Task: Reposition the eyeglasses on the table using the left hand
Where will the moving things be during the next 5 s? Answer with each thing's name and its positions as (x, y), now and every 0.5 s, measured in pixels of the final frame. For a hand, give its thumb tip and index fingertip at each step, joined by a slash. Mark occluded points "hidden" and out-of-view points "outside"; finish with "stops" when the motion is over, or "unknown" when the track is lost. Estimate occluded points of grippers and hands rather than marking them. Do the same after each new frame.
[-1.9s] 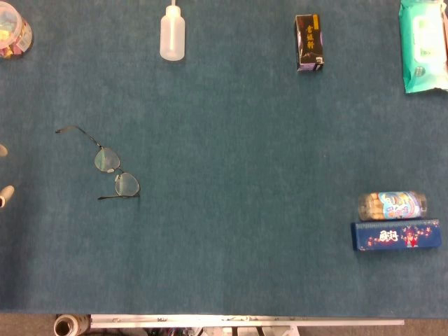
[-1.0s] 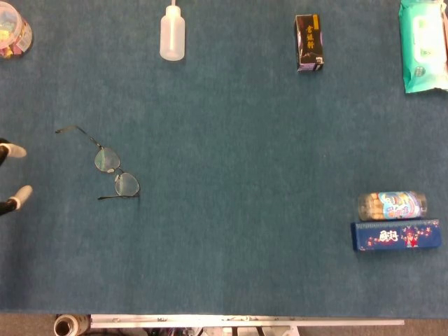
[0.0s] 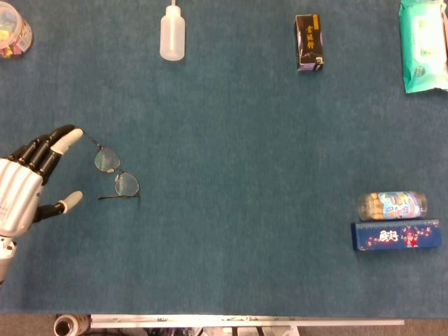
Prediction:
thin-framed eyeglasses: (109, 168) (109, 168) (109, 168) (109, 168) (109, 168) (108, 168) (105, 162) (98, 148) (90, 147) stops
left robot hand: (81, 193)/(81, 131) (88, 198)/(97, 139) (90, 177)/(91, 119) (91, 151)/(92, 85) (98, 134)/(106, 66) (89, 125)/(96, 58) (76, 120)/(81, 52) (57, 121)/(59, 53) (49, 125)/(48, 59) (54, 128)/(52, 61) (18, 119)/(11, 52)

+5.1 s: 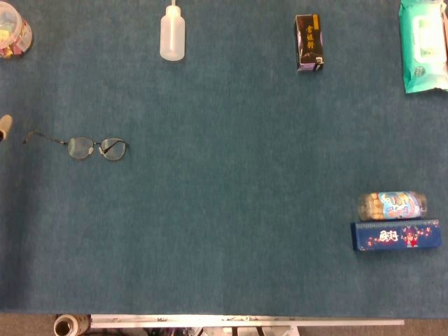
left robot hand: (9, 116)/(0, 50) (5, 113)/(0, 48) (28, 119)/(20, 52) (52, 124)/(48, 58) (77, 129)/(79, 65) (90, 132)/(99, 71) (94, 136)/(106, 76) (92, 138)/(104, 79) (83, 134)/(87, 72) (74, 138)/(69, 71) (78, 150)/(73, 82)

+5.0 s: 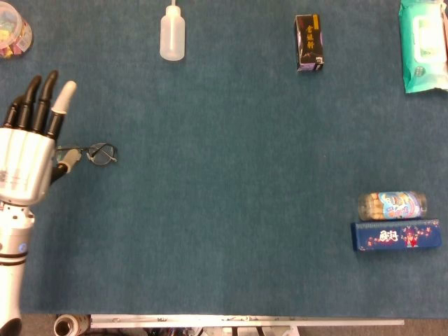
left robot hand: (78, 150)/(73, 82) (115, 155)/(125, 92) (115, 143)/(125, 78) (107, 136)/(112, 70) (98, 131)/(101, 65) (99, 134)/(102, 68) (110, 146)/(116, 83) (112, 148)/(118, 87) (112, 143)/(120, 89) (102, 137)/(107, 81) (87, 135)/(88, 77)

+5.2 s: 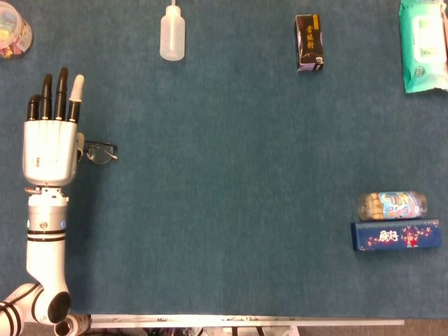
thin-framed eyeglasses: (85, 153) (84, 153) (82, 154) (77, 155) stops
left robot hand: (81, 134)/(81, 76) (73, 136)/(73, 78) (66, 139)/(67, 80) (56, 141)/(60, 80) (51, 142)/(55, 81) (51, 144)/(55, 81) (51, 145)/(56, 83) (50, 141)/(51, 81) (43, 138)/(38, 79) (25, 160)/(20, 103) (10, 182)/(6, 128)

